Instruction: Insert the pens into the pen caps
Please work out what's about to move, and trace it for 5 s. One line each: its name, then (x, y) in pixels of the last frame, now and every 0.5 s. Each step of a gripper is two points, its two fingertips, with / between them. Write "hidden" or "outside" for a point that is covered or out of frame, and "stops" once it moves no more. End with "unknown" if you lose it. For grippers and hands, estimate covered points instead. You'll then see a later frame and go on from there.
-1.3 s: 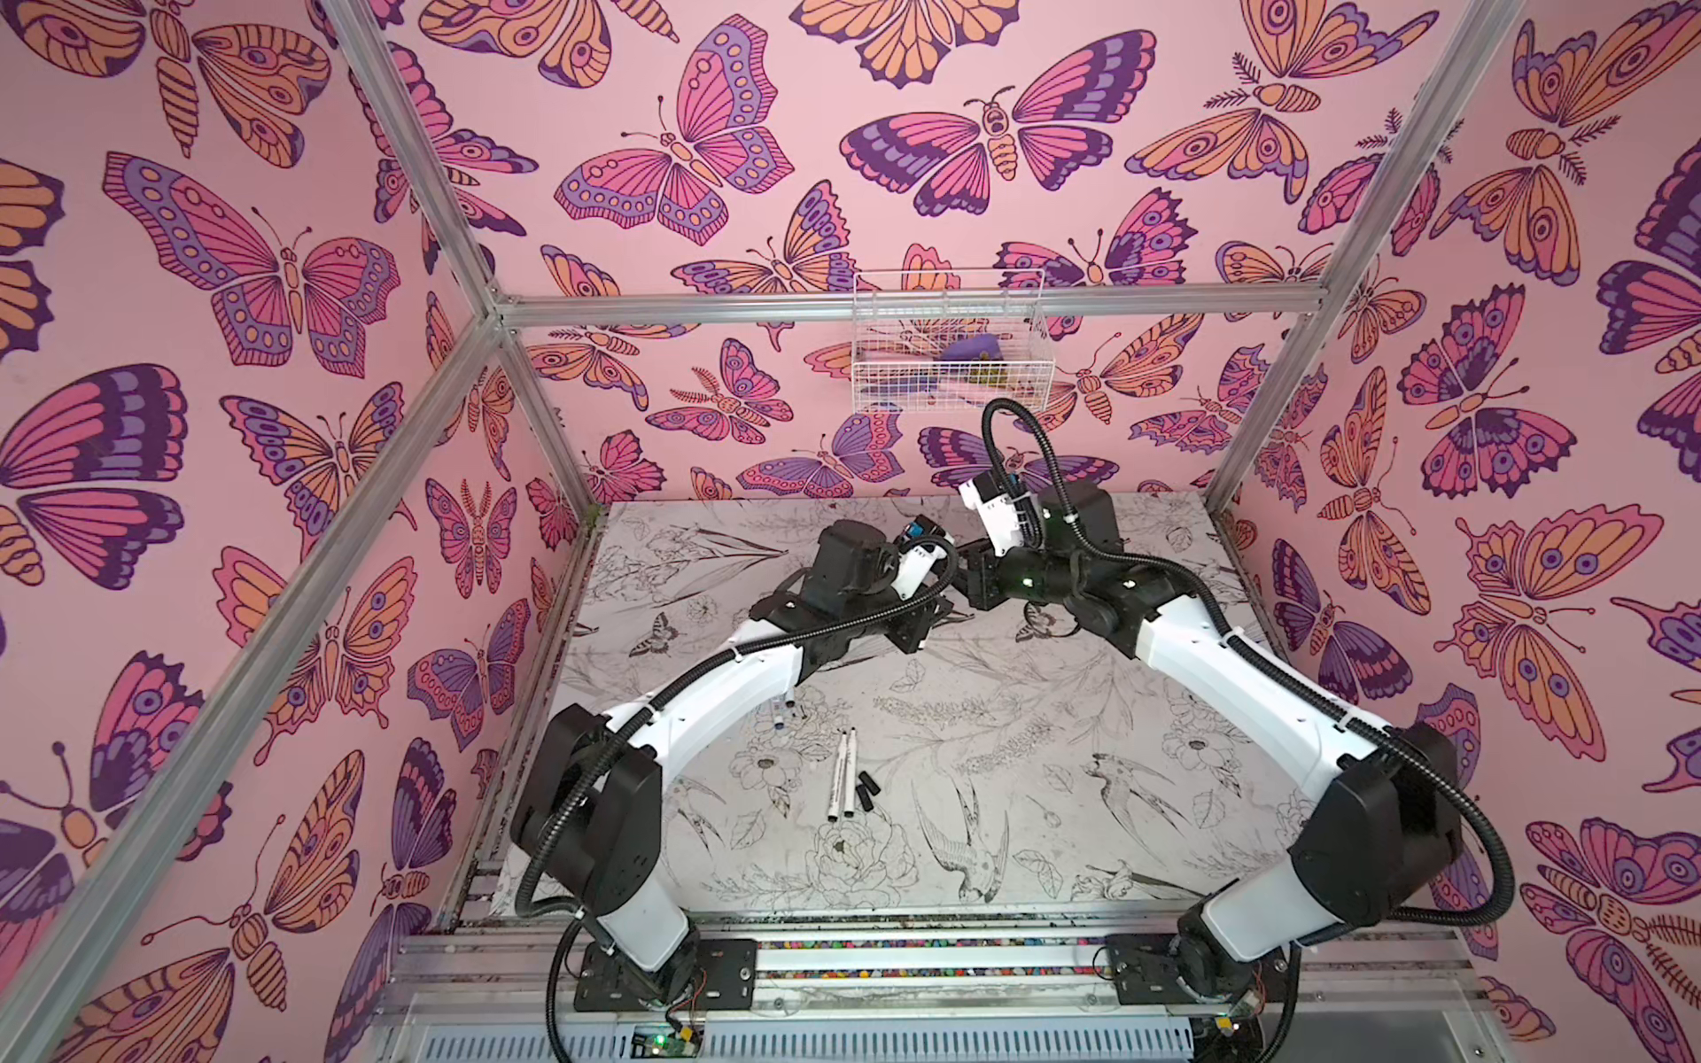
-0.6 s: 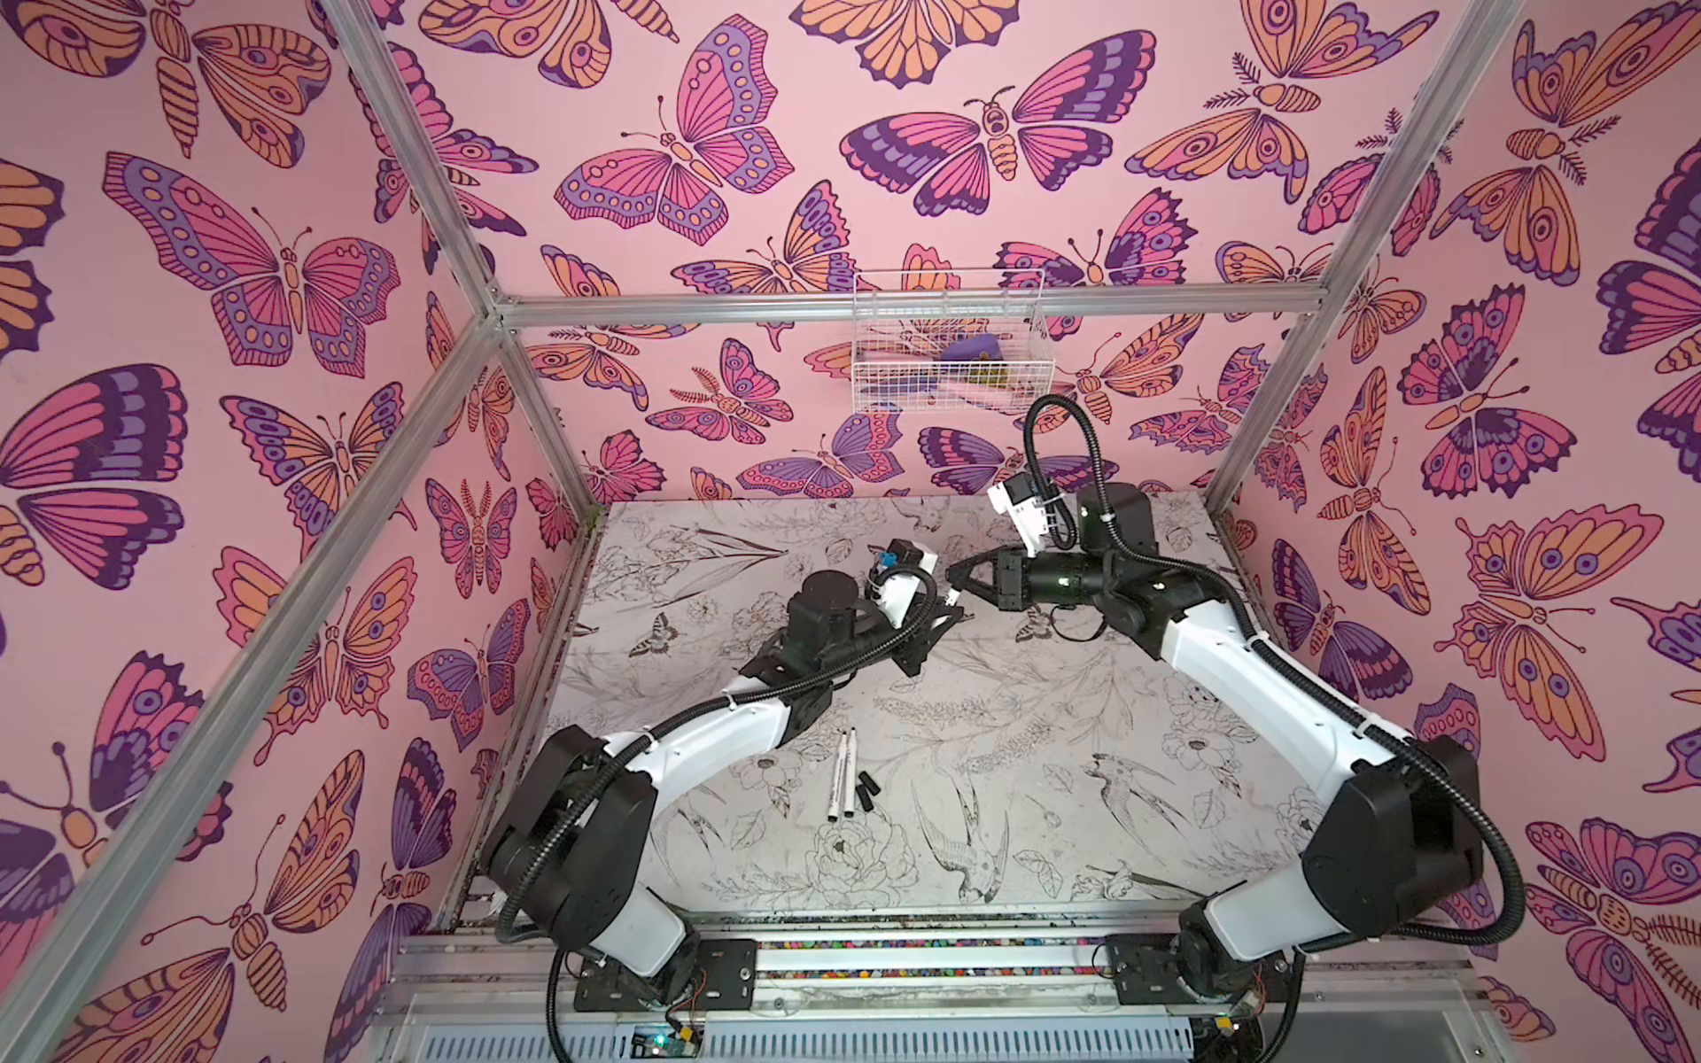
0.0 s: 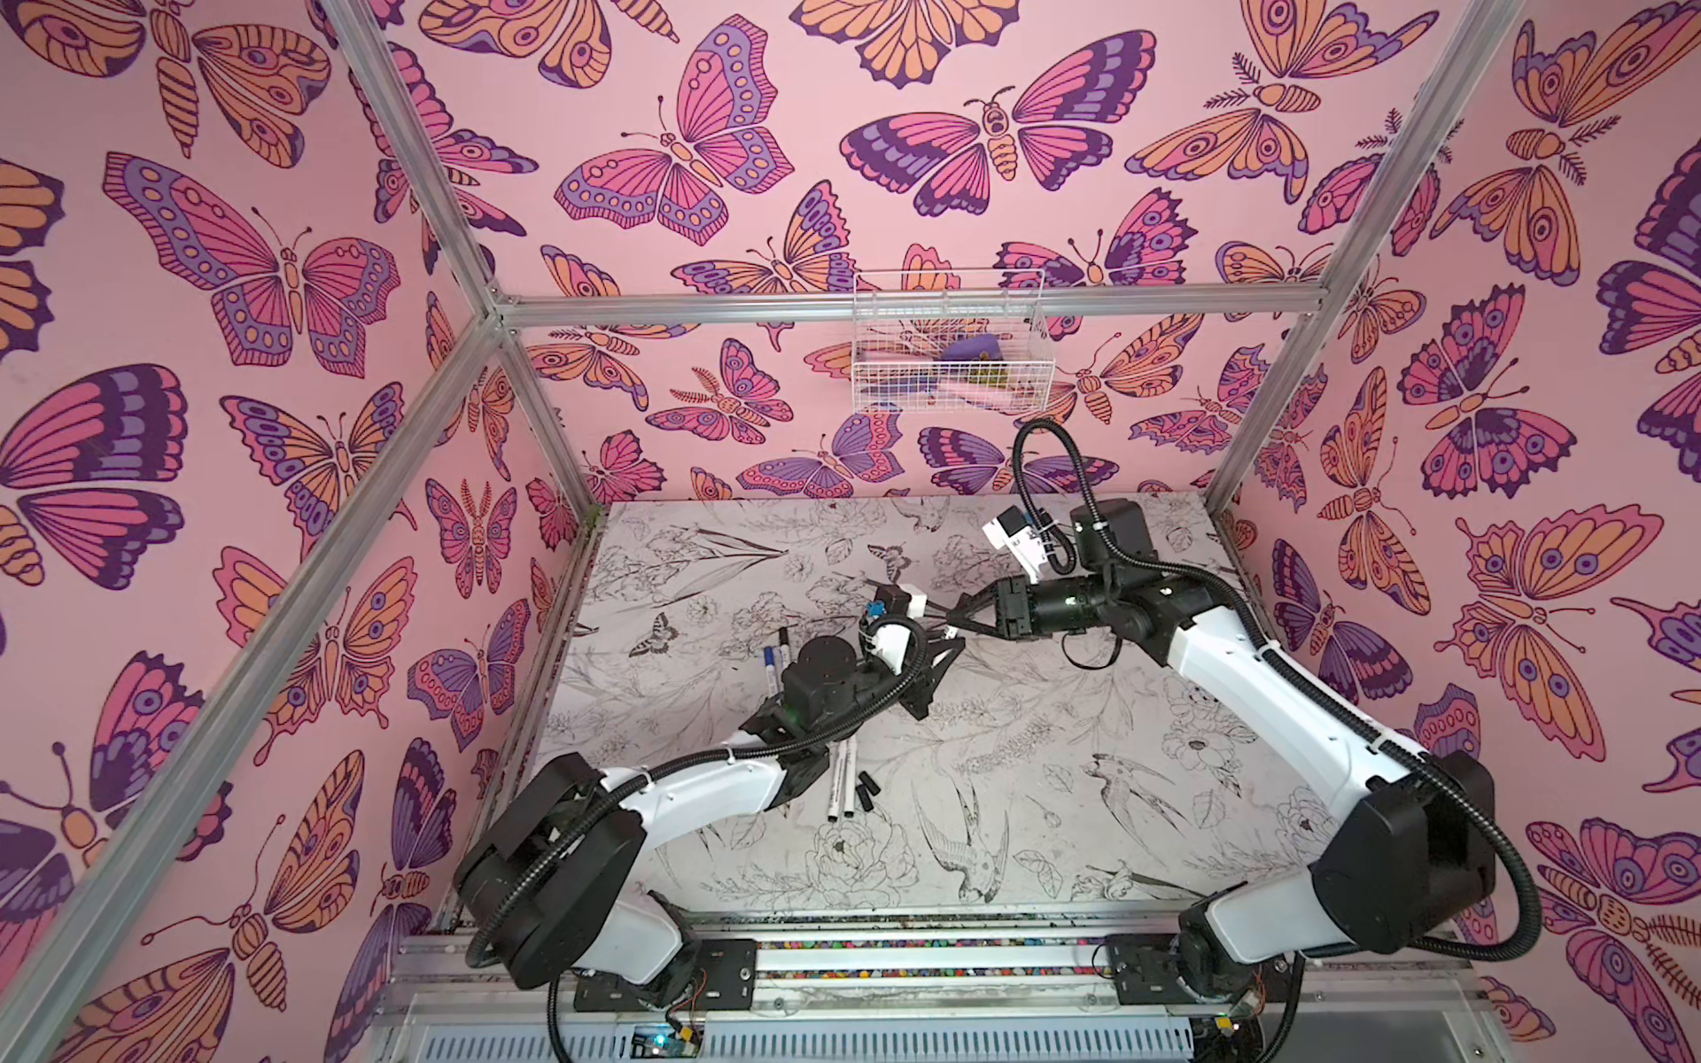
white marker with black cap: (949, 627) (876, 655) (803, 682) (747, 707) stops
white marker pen: (837, 776) (837, 776) (837, 776) (837, 776) (837, 776) (837, 776) (835, 775) (824, 773) hidden (920, 670) (925, 664)
left gripper: (952, 638)/(962, 643) (877, 666)/(891, 670) (803, 695)/(820, 696) (747, 718)/(765, 718) (752, 718)/(776, 715) (811, 755)/(837, 752) (823, 792)/(849, 790) (829, 777)/(853, 776) (877, 709)/(890, 705) (915, 665)/(926, 669) (929, 656)/(940, 662)
right gripper: (949, 609)/(949, 622) (959, 604)/(960, 616) (970, 599)/(972, 610) (978, 598)/(981, 609) (981, 601)/(983, 611) (981, 603)/(983, 611) (981, 606)/(984, 614) (980, 610)/(982, 618) (959, 618)/(962, 626) (931, 628)/(933, 636) (923, 628)/(926, 636)

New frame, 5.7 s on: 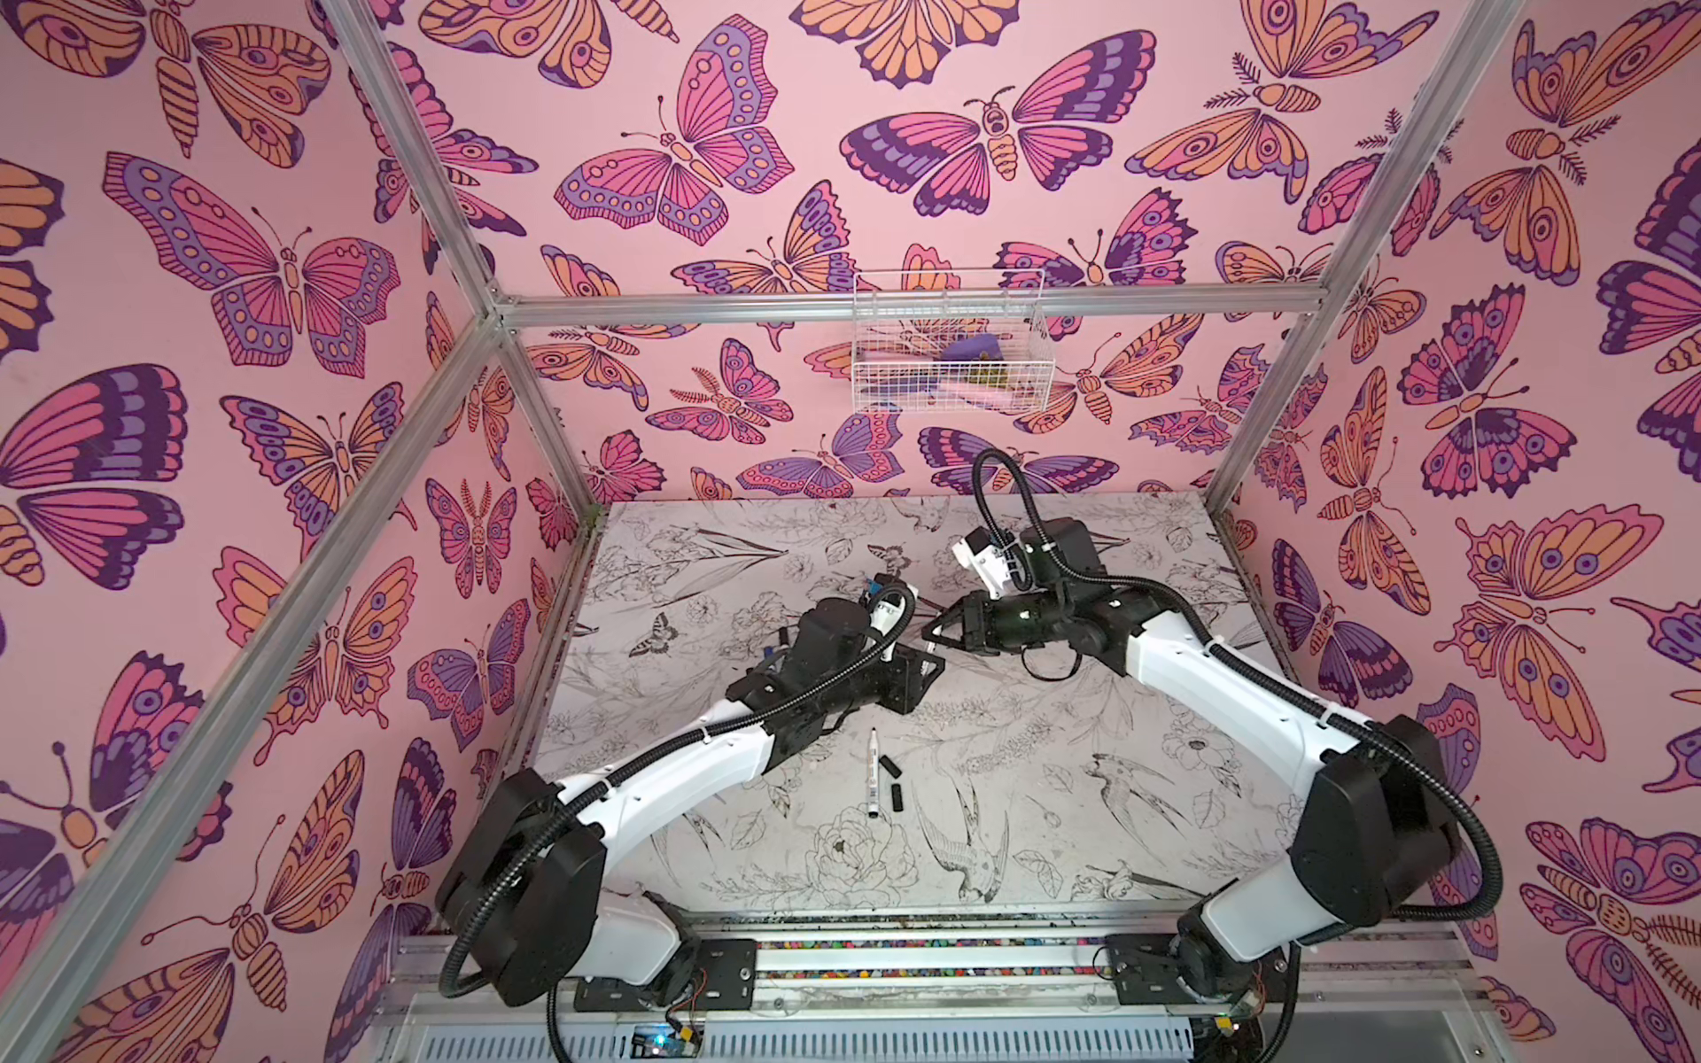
white marker pen: (930, 662) (930, 662) (928, 662) hidden hidden hidden (840, 686) (876, 675) (920, 662) (938, 656) (936, 656)
black pen cap: (890, 765) (890, 765) (890, 765) (890, 765) (889, 764) (886, 761) (934, 688) (945, 646) (944, 617) stops
left gripper: (933, 656)/(944, 662) (935, 660)/(946, 665) (906, 666)/(917, 671) (799, 683)/(812, 686) (793, 684)/(807, 686) (790, 685)/(803, 688) (826, 692)/(839, 695) (872, 684)/(887, 687) (919, 672)/(935, 674) (938, 667)/(953, 670) (936, 667)/(952, 670)
right gripper: (920, 627)/(922, 638) (920, 630)/(922, 638) (916, 660)/(921, 668) (896, 765)/(912, 777) (878, 754)/(897, 773) (875, 752)/(894, 771) (928, 682)/(940, 696) (941, 641)/(948, 653) (941, 612)/(943, 623) stops

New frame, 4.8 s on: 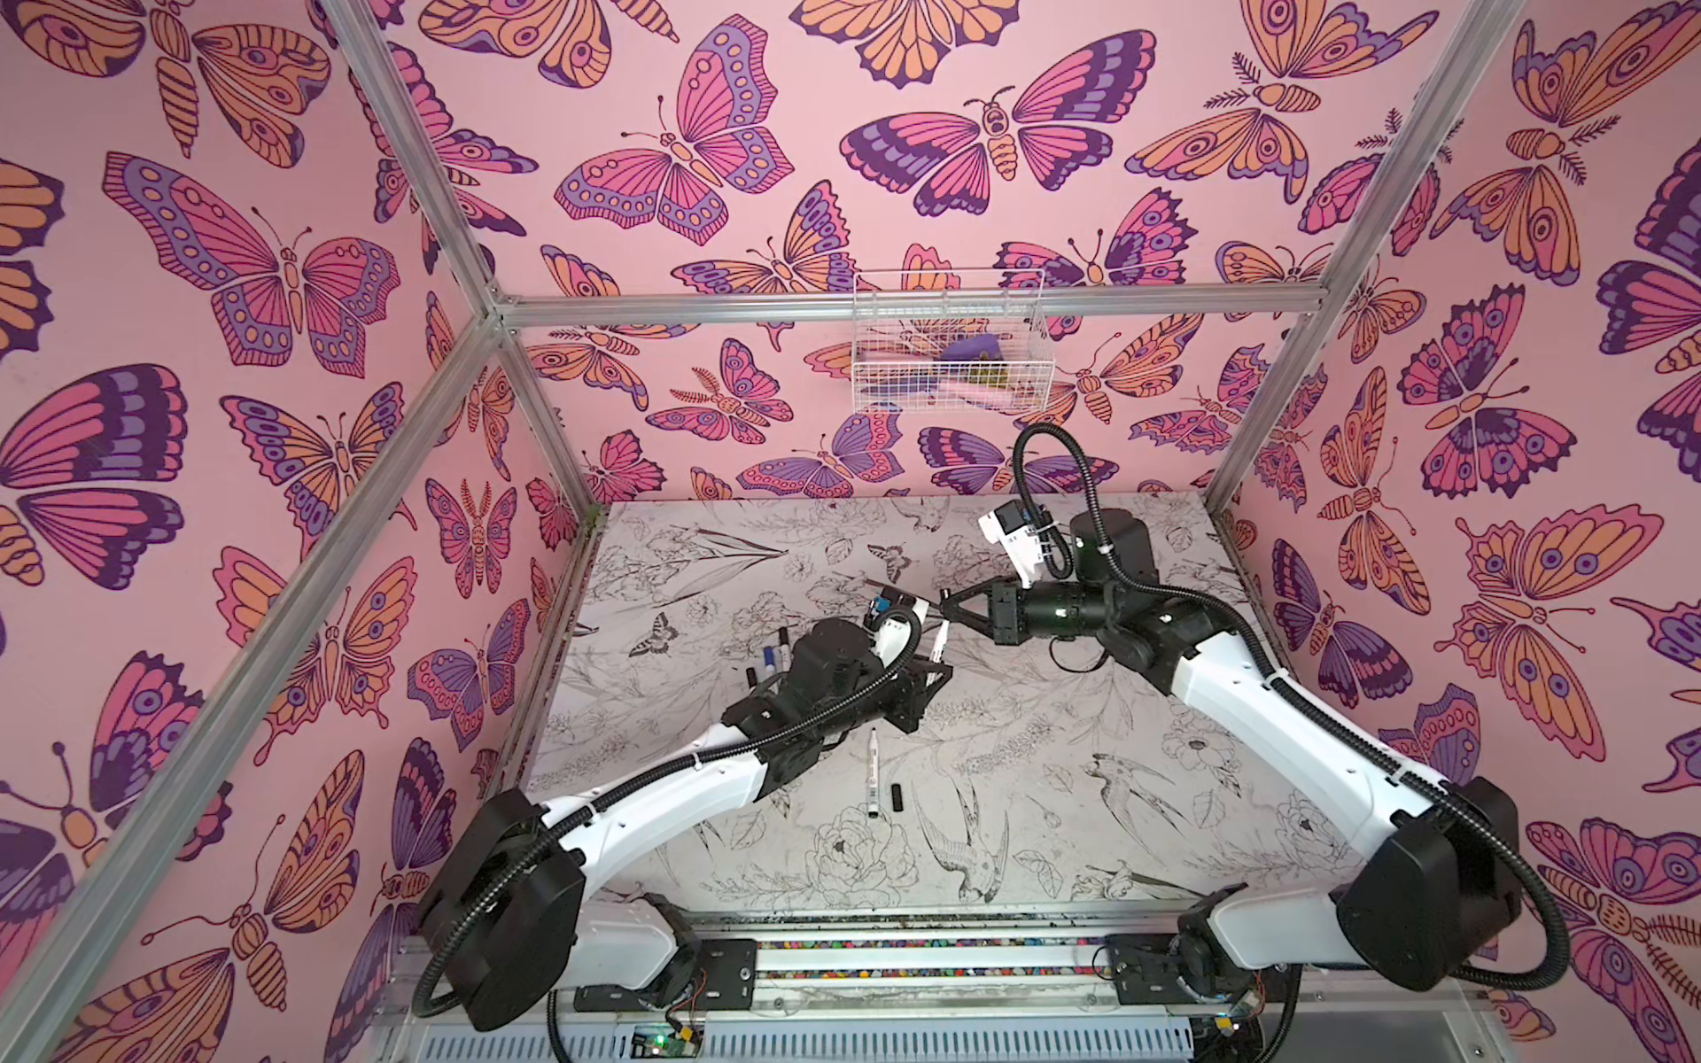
white marker pen: (936, 656) (936, 656) (937, 656) (938, 656) (953, 636) (957, 603) (957, 613) stops
black pen cap: (944, 606) (941, 603) (944, 605) (946, 606) (960, 589) (967, 560) (969, 570) (972, 583) (974, 590) (977, 597) (973, 582)
left gripper: (936, 667)/(952, 670) (936, 667)/(952, 670) (937, 667)/(953, 670) (938, 667)/(954, 670) (953, 644)/(971, 647) (957, 611)/(974, 616) (955, 617)/(971, 619) (956, 628)/(972, 629) (960, 635)/(976, 637) (962, 640)/(978, 642) (962, 626)/(980, 629)
right gripper: (941, 601)/(941, 611) (938, 598)/(938, 609) (941, 599)/(941, 610) (944, 601)/(944, 611) (955, 584)/(955, 594) (963, 581)/(965, 597) (972, 582)/(975, 595) (971, 581)/(973, 592) (963, 580)/(965, 590) (960, 583)/(962, 594) (954, 565)/(957, 576)

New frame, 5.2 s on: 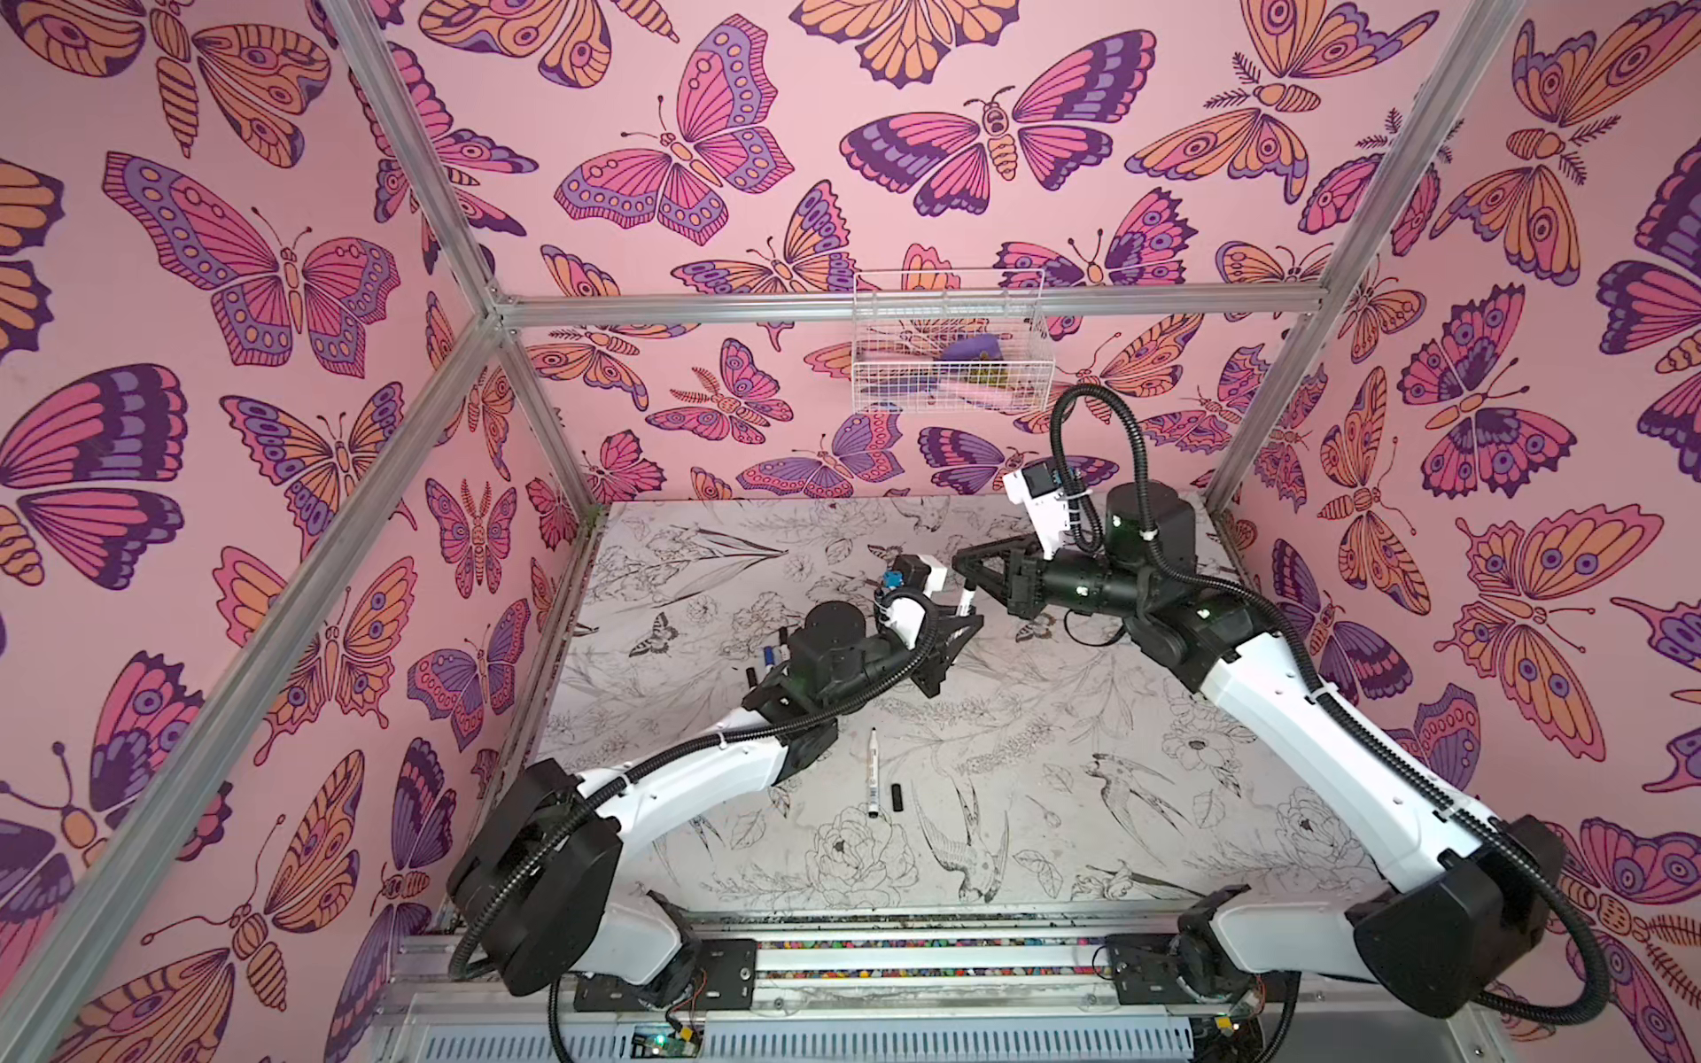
white marker pen: (962, 614) (954, 603) (956, 604) (962, 601) hidden (972, 614) (952, 628) (898, 640) hidden hidden (816, 699)
black pen cap: (970, 574) (967, 566) (974, 569) (981, 569) hidden (992, 581) (966, 594) (906, 606) hidden hidden hidden
left gripper: (962, 619)/(981, 622) (954, 609)/(973, 611) (954, 609)/(970, 613) (954, 617)/(967, 623) (953, 634)/(965, 641) (970, 619)/(989, 625) (952, 634)/(971, 638) (875, 666)/(895, 666) (824, 718)/(840, 718) stops
right gripper: (952, 555)/(954, 566) (954, 550)/(957, 563) (963, 558)/(965, 574) (965, 569)/(967, 590) (962, 581)/(965, 601) (972, 570)/(979, 585) (978, 568)/(991, 589) (1002, 555)/(1013, 577) (1002, 569)/(1015, 590) stops

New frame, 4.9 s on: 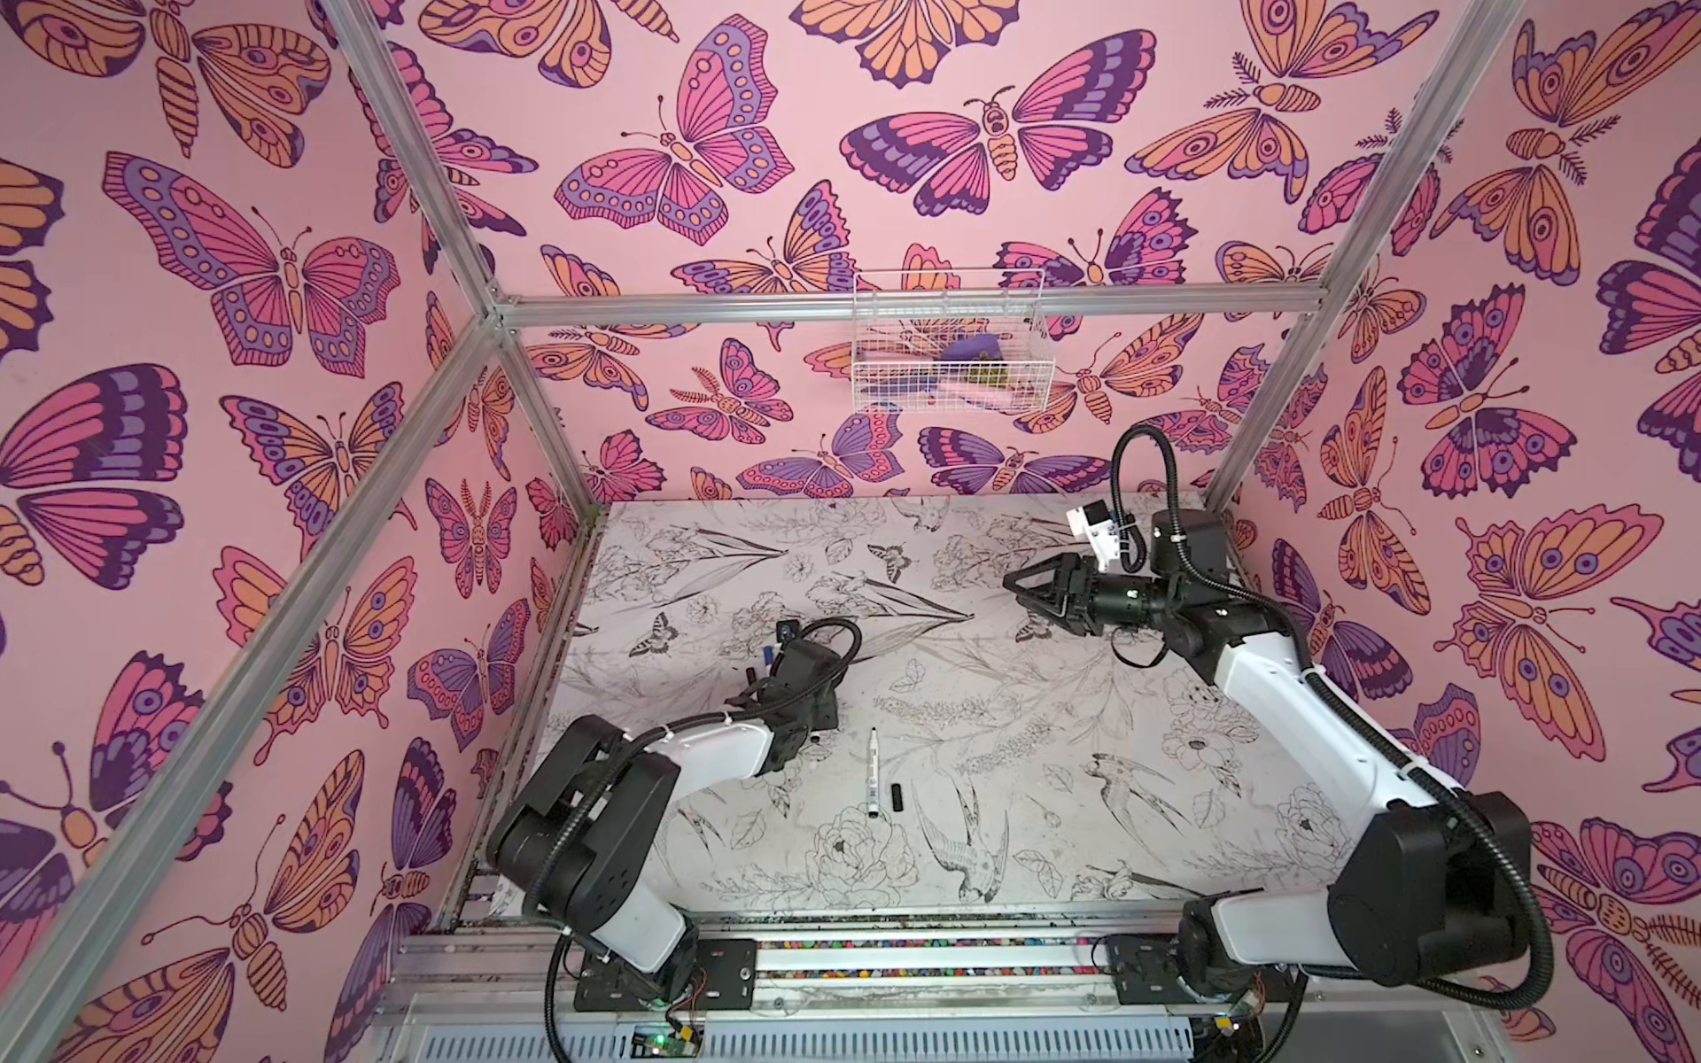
white marker pen: (874, 773) (874, 773) (874, 773) hidden hidden hidden hidden hidden (941, 672) stops
left gripper: (811, 723)/(835, 723) (848, 728)/(872, 723) (874, 784)/(901, 776) (858, 806)/(885, 801) (857, 811)/(883, 805) (865, 810)/(885, 805) (871, 803)/(887, 799) (893, 762)/(908, 759) (933, 680)/(946, 683) (938, 675)/(952, 678) (941, 667)/(954, 672)
right gripper: (1002, 579)/(1015, 598) (997, 582)/(1013, 601) (997, 587)/(1013, 606) (1000, 589)/(1016, 606) (1002, 595)/(1018, 609) (1003, 595)/(1018, 609) (1004, 596)/(1017, 609) (986, 607)/(999, 620) (938, 635)/(949, 646) stops

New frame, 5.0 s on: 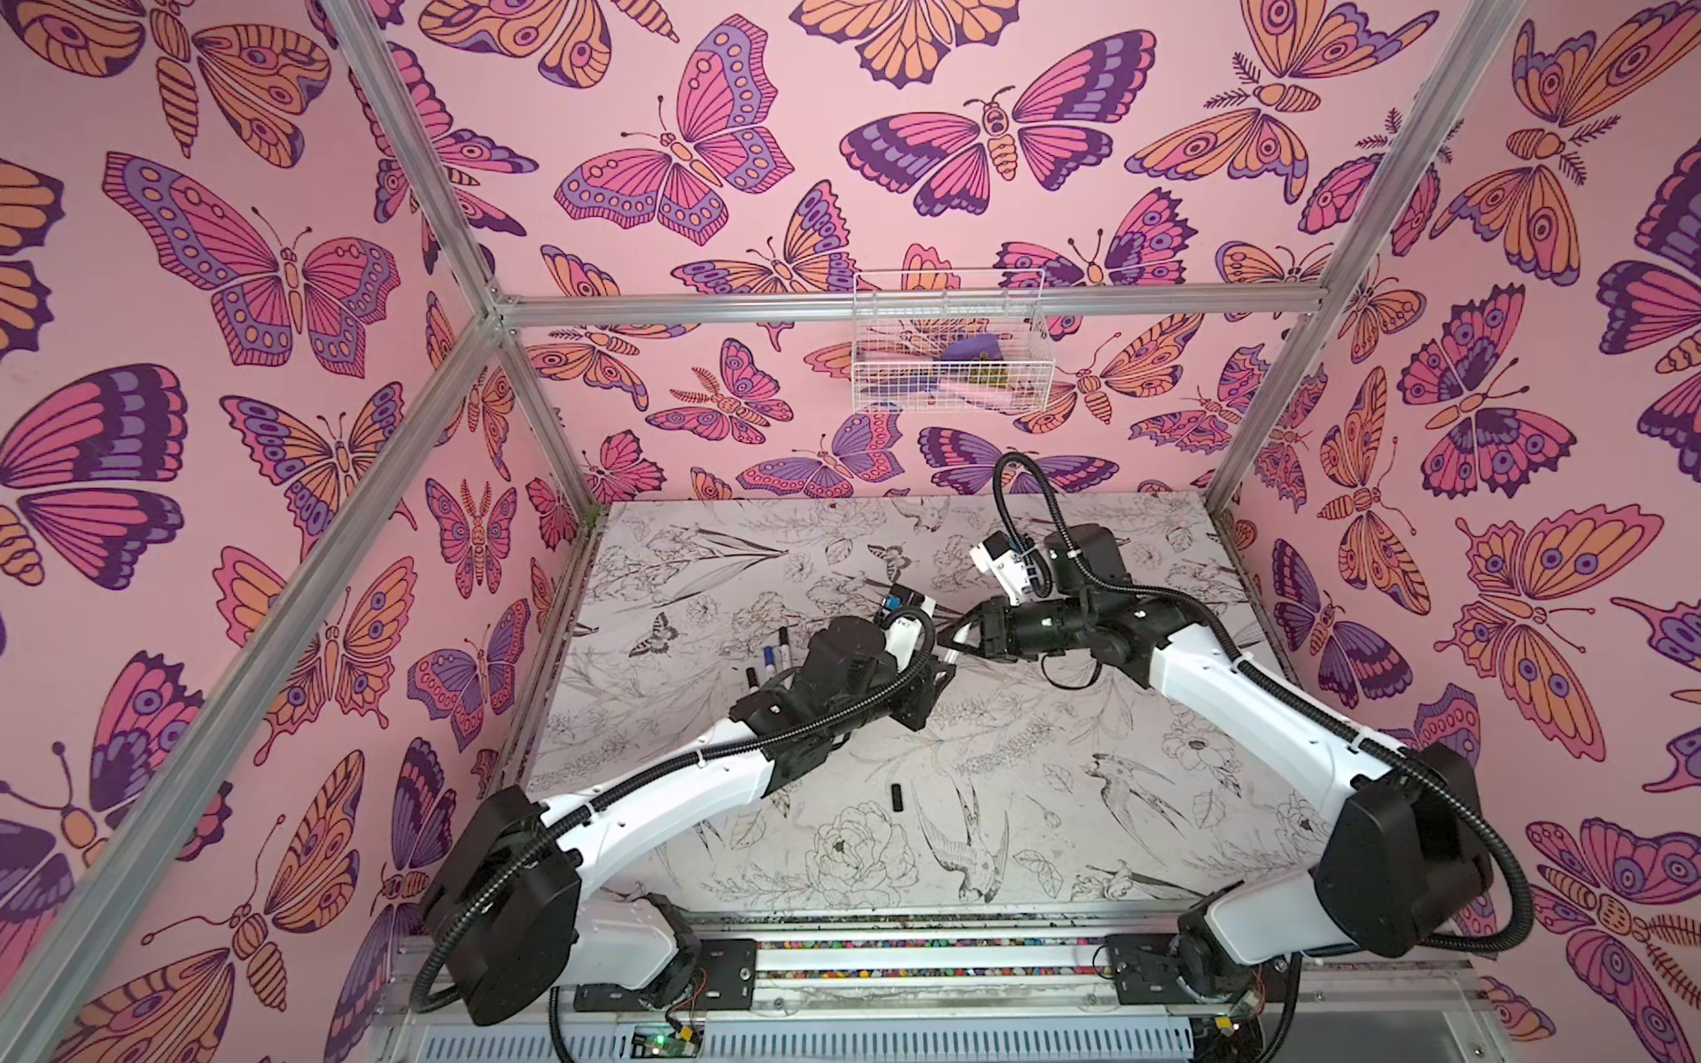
white marker pen: (946, 662) (952, 662) (952, 654) (893, 659) hidden hidden hidden hidden (879, 686) (904, 690) (906, 688)
black pen cap: (896, 797) (896, 797) (896, 797) (896, 797) (896, 797) (896, 798) (900, 798) (927, 761) (959, 626) (925, 620) (917, 630)
left gripper: (941, 667)/(954, 672) (949, 670)/(962, 675) (952, 664)/(965, 667) (890, 667)/(906, 667) (808, 703)/(821, 703) (785, 709)/(798, 709) (777, 717)/(790, 717) (797, 709)/(811, 709) (877, 696)/(893, 697) (902, 698)/(918, 701) (904, 696)/(920, 699)
right gripper: (936, 635)/(946, 646) (938, 632)/(949, 646) (938, 635)/(949, 648) (920, 656)/(930, 667) (896, 787)/(916, 793) (886, 799)/(901, 807) (890, 795)/(905, 801) (917, 760)/(932, 764) (951, 613)/(954, 624) (917, 607)/(920, 617) (912, 617)/(914, 627)

